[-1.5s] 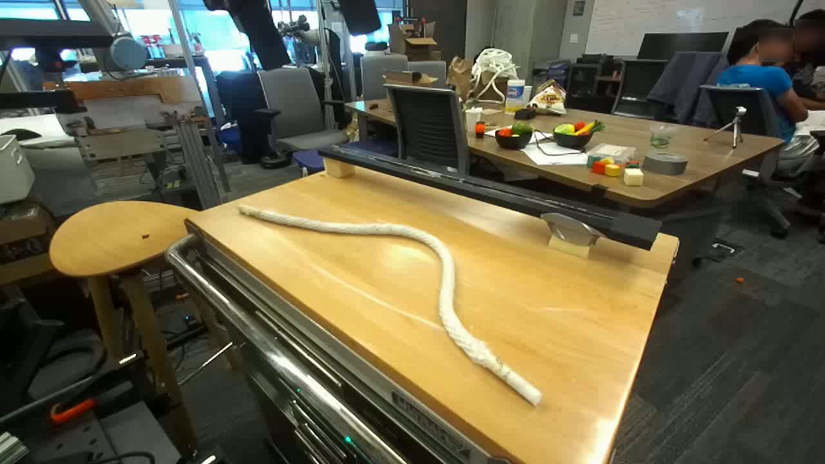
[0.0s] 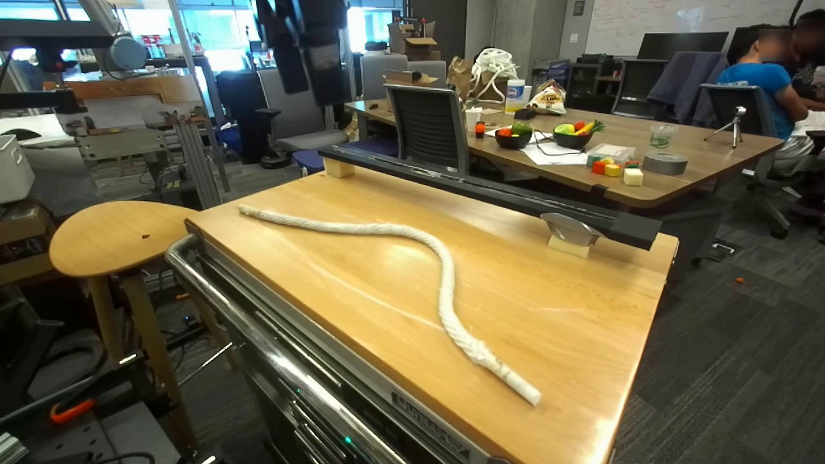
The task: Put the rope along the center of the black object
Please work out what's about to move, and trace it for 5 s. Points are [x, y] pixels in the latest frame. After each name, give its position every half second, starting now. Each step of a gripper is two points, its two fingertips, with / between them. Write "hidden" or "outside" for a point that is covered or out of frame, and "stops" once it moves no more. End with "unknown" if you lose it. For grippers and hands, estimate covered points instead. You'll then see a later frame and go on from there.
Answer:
white rope: [427, 240] [427, 240] [427, 240] [427, 240] [427, 240] [427, 240] [427, 238] [430, 236] [437, 234] [445, 227] [443, 208]
gripper: [334, 103]/[301, 94] [277, 151]/[284, 127] [282, 159]/[292, 138] [285, 179]/[296, 161] [292, 207]/[301, 195] [299, 225]/[307, 215] [308, 221]/[312, 216] [321, 213]/[322, 212] [342, 158]/[344, 156] [369, 129]/[371, 127] [381, 110]/[383, 108]

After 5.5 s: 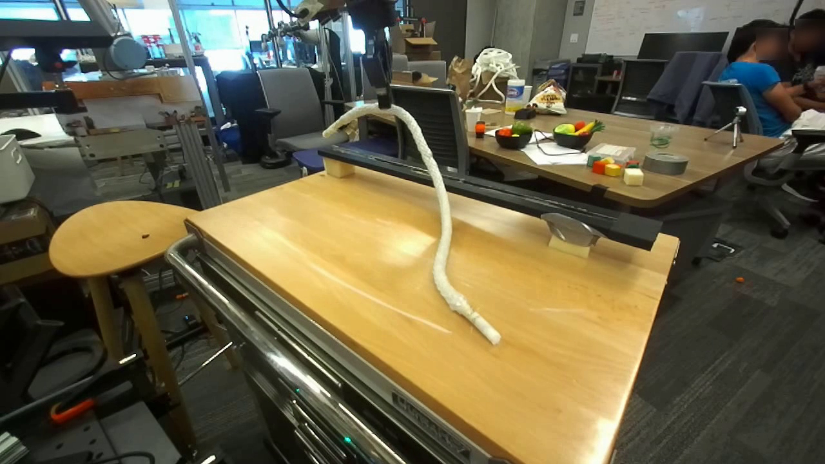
gripper: [387, 108]/[388, 107] [387, 123]/[387, 122] [387, 124]/[387, 124] [388, 123]/[389, 122] [387, 128]/[387, 128] [393, 123]/[394, 123] [392, 136]/[392, 135] [384, 141]/[384, 141] [378, 148]/[378, 148] stops

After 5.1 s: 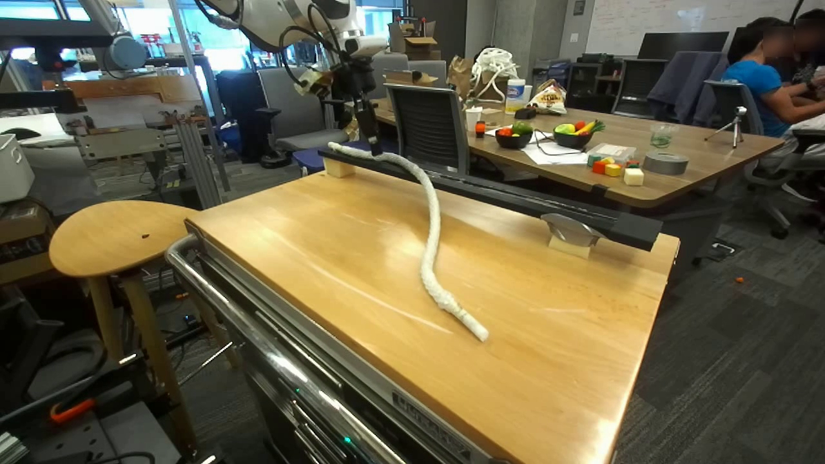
gripper: [379, 154]/[379, 154] [378, 154]/[378, 154] [379, 154]/[380, 153] [383, 151]/[386, 149] [399, 103]/[409, 94] [406, 89]/[420, 74] [394, 118]/[414, 96] [373, 196]/[406, 166] [376, 211]/[410, 182] [392, 224]/[438, 197] [395, 233]/[442, 206]

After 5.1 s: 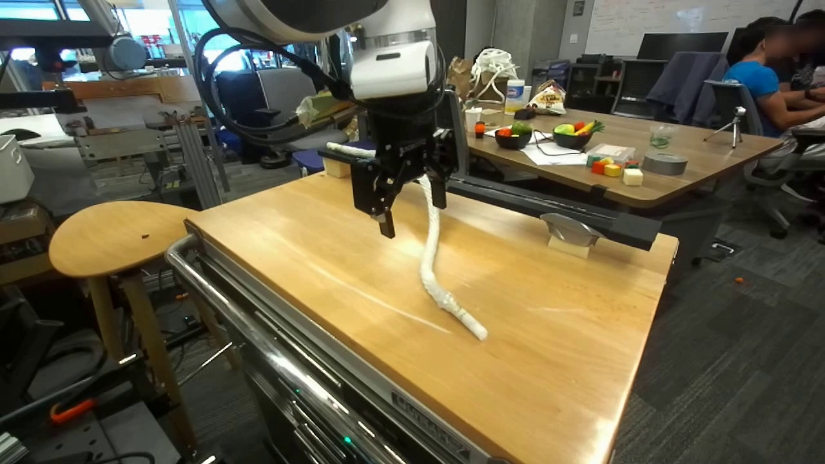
white rope: [433, 215] [433, 215] [433, 215] [433, 215] [438, 207] [443, 200] [448, 191] [454, 178] [461, 165] [467, 158] [470, 163]
gripper: [392, 235]/[438, 208] [388, 241]/[436, 214] [393, 270]/[446, 244] [415, 295]/[439, 282] [430, 291]/[436, 287] [459, 235]/[465, 232] [470, 150]/[476, 147] [480, 93]/[485, 89] [491, 67]/[496, 64] [493, 80]/[497, 77] [498, 92]/[503, 90]

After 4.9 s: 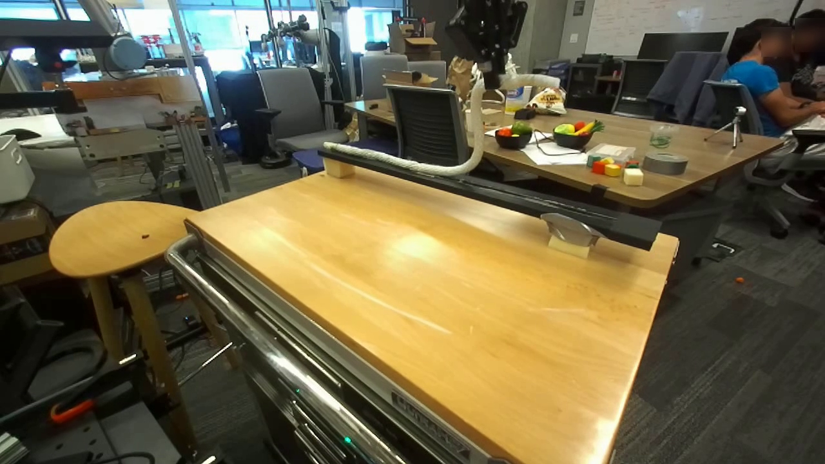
white rope: [469, 162] [473, 166] [479, 162] [482, 171] [485, 175] [486, 179] [486, 183] stops
gripper: [496, 89]/[501, 87] [508, 99]/[515, 97] [529, 91]/[537, 90] [528, 99]/[533, 99] [529, 114]/[534, 114] [536, 125]/[540, 125] [533, 143]/[537, 143] [531, 152]/[535, 152] [541, 161]/[544, 160] [555, 177]/[558, 176] [562, 183]/[566, 182]

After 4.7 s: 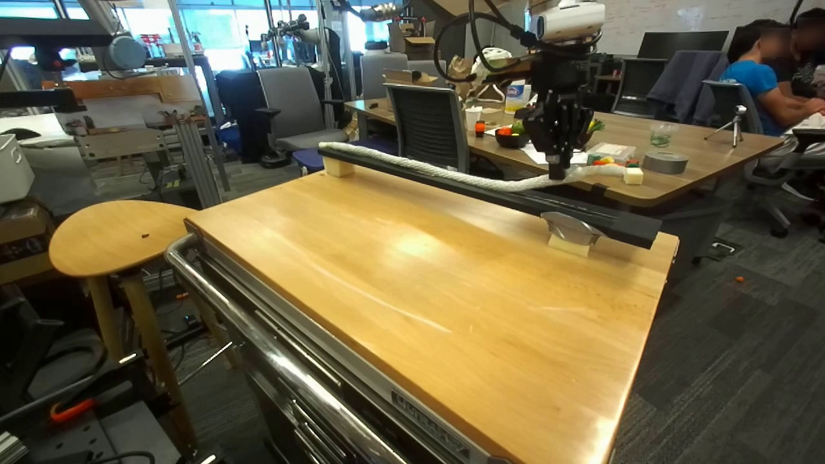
gripper: [559, 181]/[563, 180] [562, 184]/[566, 183] [561, 187]/[565, 186] [551, 193]/[555, 192] [553, 196]/[557, 195] [562, 190]/[566, 189] [556, 197]/[560, 196] [546, 195]/[550, 195] [541, 201]/[545, 200] stops

